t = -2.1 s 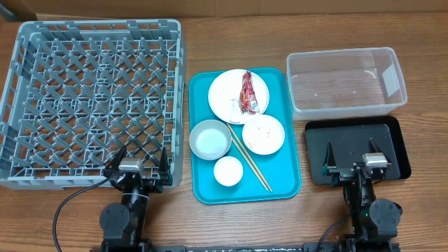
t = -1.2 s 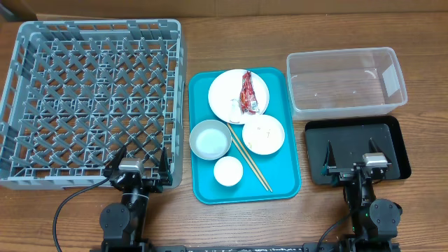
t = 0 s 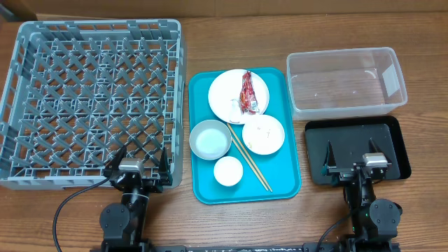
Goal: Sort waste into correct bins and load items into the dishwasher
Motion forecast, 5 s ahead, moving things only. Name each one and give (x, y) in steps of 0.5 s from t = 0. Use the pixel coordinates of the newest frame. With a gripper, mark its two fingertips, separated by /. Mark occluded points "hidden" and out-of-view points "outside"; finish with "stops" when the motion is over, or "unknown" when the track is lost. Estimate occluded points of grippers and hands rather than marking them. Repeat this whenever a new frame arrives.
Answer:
robot's left gripper: (127, 148)/(164, 149) (127, 148)/(164, 149) (125, 158)/(161, 156) (118, 158)/(157, 156) (121, 154)/(159, 151) (128, 151)/(165, 149) stops
robot's right gripper: (329, 142)/(368, 140) (329, 142)/(368, 140) (331, 142)/(367, 144) (335, 137)/(371, 143) (330, 119)/(367, 129) (302, 110)/(334, 116) (248, 101)/(279, 95) (228, 109)/(253, 103) (232, 107)/(250, 103) (236, 108)/(251, 105) (241, 107)/(246, 106)

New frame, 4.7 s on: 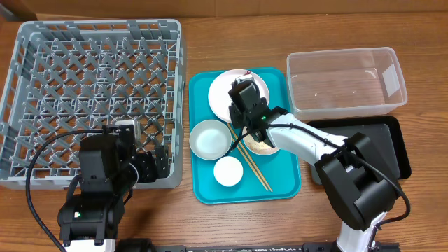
red wrapper: (249, 93) (250, 93) (263, 94) (295, 96) (327, 99) (328, 98) (329, 96) (330, 95) (332, 95) hidden hidden
crumpled white napkin: hidden hidden hidden hidden (236, 111) (236, 111) (236, 111) (236, 111) (319, 99) hidden hidden
robot's right gripper: (238, 106)/(247, 105) (244, 106)/(244, 106) (246, 97)/(246, 97) (298, 66)/(298, 66) (292, 71)/(315, 75) (231, 96)/(253, 93) (229, 111)/(246, 109) (247, 94)/(249, 94) (318, 66)/(326, 69) (299, 85)/(326, 91) (244, 123)/(265, 120)

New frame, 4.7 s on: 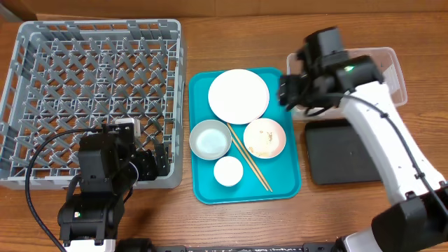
pale pink bowl: (265, 138) (265, 138) (265, 138) (267, 142) (272, 149) (277, 155) (276, 149) (299, 137) (325, 129) (337, 135) (348, 128)
rice and food scraps: (261, 140) hidden hidden hidden hidden (277, 159) (276, 153) (300, 141) (328, 134) (342, 150) (341, 154)
robot's right gripper: (275, 98)/(302, 99) (237, 135)/(253, 132) (243, 143)/(253, 143) (247, 149)/(253, 149) (251, 152)/(254, 152) (258, 158)/(259, 158) (256, 151)/(256, 151) (289, 121)/(289, 121) (316, 112)/(316, 112) (335, 124)/(335, 124) (358, 119)/(358, 119)

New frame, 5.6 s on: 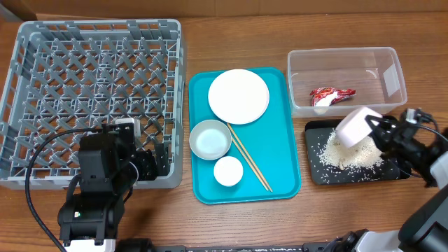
pale pink bowl: (358, 127) (330, 131) (296, 119) (259, 92) (244, 92) (242, 95) stops
white cup: (228, 171) (228, 171) (228, 171) (228, 171) (228, 171) (228, 171) (228, 171) (229, 168) (231, 143) (234, 119) (227, 110)
robot's left gripper: (131, 149)/(167, 146) (131, 149)/(167, 146) (131, 149)/(167, 146) (131, 149)/(167, 146) (131, 149)/(167, 146) (131, 149)/(167, 146) (131, 149)/(167, 146) (131, 149)/(167, 146) (131, 149)/(167, 146) (157, 129)/(187, 128) (203, 104)/(210, 111)
robot's right gripper: (361, 118)/(361, 118) (319, 130)/(319, 130) (289, 116)/(289, 116) (239, 89)/(239, 89) (233, 100)/(236, 99) (235, 118)/(255, 112) (243, 147)/(258, 144) (236, 168)/(250, 166) (252, 164)/(252, 164) (253, 112)/(253, 112) (232, 111)/(232, 111)

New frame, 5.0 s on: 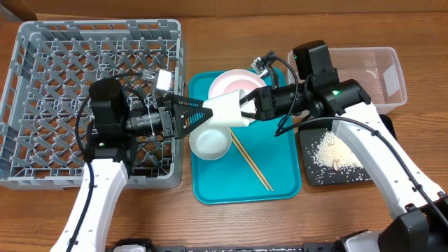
pale pink bowl: (242, 97) (242, 97) (242, 97) (243, 96) (247, 88) stops
white cup: (226, 110) (224, 111) (221, 112) (225, 112) (241, 89) (249, 85) stops
robot's left gripper: (205, 105)/(211, 112) (230, 112)/(234, 124) (232, 114)/(235, 123) (232, 118)/(236, 125) (195, 105)/(195, 105) (180, 112)/(183, 112) (170, 117)/(181, 117) (169, 120)/(180, 120) stops
robot's right gripper: (232, 110)/(232, 110) (227, 114)/(227, 114) (226, 114)/(226, 114) (228, 120)/(231, 120) (278, 114)/(284, 115) (285, 109)/(293, 110) (263, 82)/(282, 78) (250, 79)/(269, 70) (246, 86)/(265, 78) (242, 99)/(254, 94) (242, 86)/(256, 86)

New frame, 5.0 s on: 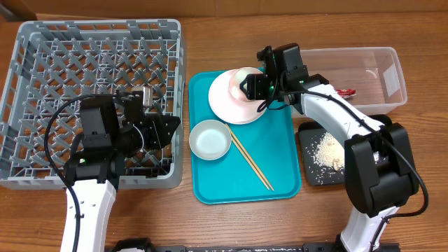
white cup: (247, 85) (249, 86) (251, 87) (243, 95) (222, 113) (212, 120) (211, 120) (211, 118) (200, 116) (182, 114) (143, 109)
robot's left gripper: (168, 120)/(178, 120) (168, 122)/(178, 121) (168, 122)/(178, 122) (168, 122)/(183, 121) (186, 111)/(199, 115) (200, 119)/(210, 125) (203, 113)/(212, 121) (206, 115)/(211, 120) (205, 112)/(214, 117) (176, 109)/(189, 110) (119, 117)/(141, 114)
robot's right gripper: (242, 86)/(256, 86) (243, 87)/(253, 90) (239, 85)/(240, 85) (249, 98)/(249, 98) (223, 120)/(223, 120) (214, 130)/(214, 130) (214, 124)/(214, 124) (214, 123)/(214, 123) (214, 121)/(212, 119) (221, 104)/(224, 100) (259, 109)/(271, 109)

